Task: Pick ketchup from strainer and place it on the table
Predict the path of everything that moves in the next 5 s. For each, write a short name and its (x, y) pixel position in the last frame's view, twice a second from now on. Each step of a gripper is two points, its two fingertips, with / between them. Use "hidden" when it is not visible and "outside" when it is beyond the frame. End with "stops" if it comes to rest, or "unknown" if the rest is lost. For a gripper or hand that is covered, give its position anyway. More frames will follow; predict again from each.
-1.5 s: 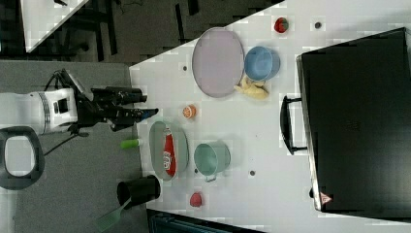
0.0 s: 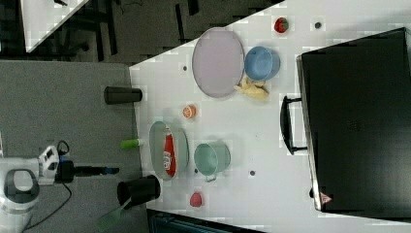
red ketchup bottle: (169, 153) (169, 153) (169, 153) (169, 153) (166, 154) (162, 154) (139, 140) (119, 119) (181, 91) (216, 85) (229, 98)
robot gripper: (119, 171)/(115, 171) (142, 166)/(138, 167) (156, 166)/(152, 166) (170, 165)/(166, 165) (173, 166)/(169, 166) (170, 169)/(165, 168) (148, 156)/(143, 156) (129, 136)/(124, 137) (190, 112)/(184, 114) (223, 106)/(217, 107) (231, 115)/(225, 116)

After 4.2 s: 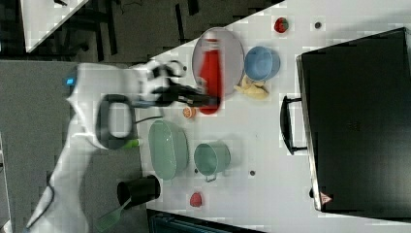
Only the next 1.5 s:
red ketchup bottle: (210, 78) (222, 91) (235, 105) (247, 119)
robot gripper: (219, 101)/(213, 102) (227, 110)/(221, 111) (235, 119)/(229, 120) (243, 128)/(238, 128)

